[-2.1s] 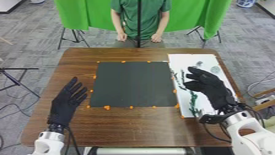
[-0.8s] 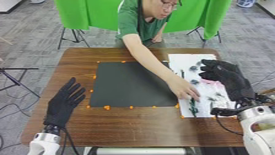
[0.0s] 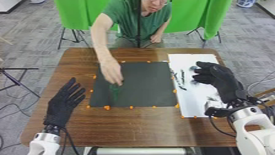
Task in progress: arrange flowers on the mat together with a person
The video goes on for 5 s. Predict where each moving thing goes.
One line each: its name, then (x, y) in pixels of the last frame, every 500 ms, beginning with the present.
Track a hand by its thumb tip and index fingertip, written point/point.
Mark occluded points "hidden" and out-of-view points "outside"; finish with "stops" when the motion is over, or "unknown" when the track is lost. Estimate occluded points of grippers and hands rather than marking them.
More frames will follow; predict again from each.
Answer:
bright green leafy sprig: (115, 90) (108, 94) stops
branching sprig with olive buds: (222, 102) (222, 102) (222, 102) (222, 102) (222, 102) (222, 102) (222, 102) (222, 102) (225, 102) (224, 98) (197, 84)
right robot hand: (195, 81)/(192, 77) (196, 81)/(194, 77) (197, 82)/(194, 78) (204, 83)/(199, 78) (226, 91)/(214, 79) (231, 98)/(218, 92) (235, 106)/(221, 103) (233, 111)/(221, 108) (230, 113)/(222, 108) (227, 109)/(221, 104) (206, 93)/(201, 88)
human hand on the left: (122, 80)/(120, 85) (115, 87)/(114, 95) (119, 64)/(116, 72) (126, 37)/(124, 41) stops

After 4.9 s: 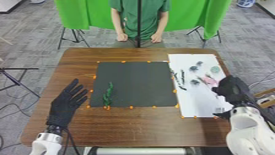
branching sprig with olive buds: (209, 85) (154, 84) (133, 97) (129, 96) (129, 95) (129, 95) (129, 95) (131, 96) stops
left robot hand: (87, 97)/(87, 91) (87, 99)/(87, 93) (89, 99)/(89, 93) (91, 97)/(91, 91) (92, 97)/(93, 91) (94, 97)/(94, 91) (94, 97)/(95, 91) (91, 97)/(91, 90) (83, 95)/(82, 89) (85, 94)/(84, 87) (85, 94)/(85, 87)
right robot hand: (217, 94)/(212, 89) (166, 90)/(161, 87) (138, 100)/(134, 96) (135, 99)/(131, 94) (133, 99)/(129, 94) (131, 99)/(127, 93) (130, 98)/(126, 92) (153, 77)/(144, 64) (207, 74)/(205, 69) (206, 77)/(205, 72) (205, 78)/(203, 74)
human hand on the left: (127, 37)/(125, 41) (127, 37)/(125, 41) (127, 37)/(126, 41) (128, 37)/(126, 41) (128, 37)/(126, 41) (128, 37)/(126, 41) (128, 37)/(126, 41) (127, 37)/(125, 41) (128, 37)/(126, 40) (108, 34)/(106, 40) (158, 69)/(162, 71)

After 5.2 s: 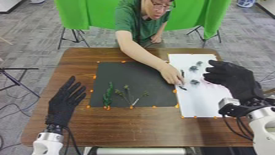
dark green forked sprig: (178, 79) (172, 72) (153, 94) stops
right robot hand: (205, 79)/(203, 75) (198, 82)/(196, 78) (194, 81)/(193, 77) (192, 81)/(191, 77) (192, 81)/(191, 76) (190, 82)/(188, 72) (184, 84)/(181, 69) (193, 82)/(197, 70) (194, 84)/(195, 75) (191, 86)/(190, 76) (184, 85)/(181, 75)
human hand on the left: (178, 83)/(184, 83) (171, 73)/(176, 73) (151, 94)/(154, 97) (139, 69)/(140, 72) (123, 34)/(121, 38) (128, 35)/(126, 39) stops

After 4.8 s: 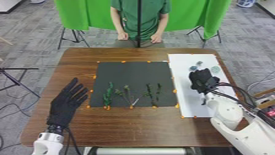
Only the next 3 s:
left robot hand: (87, 96)/(87, 89) (77, 96)/(78, 89) (68, 94)/(68, 87) (69, 93)/(70, 86) (71, 91)/(73, 85) (73, 90)/(75, 84) (73, 90)/(76, 85)
right robot hand: (191, 87)/(190, 77) (174, 83)/(169, 72) (118, 74)/(110, 64) (102, 86)/(94, 78) (93, 92)/(85, 87) (95, 93)/(86, 87) (95, 93)/(87, 87)

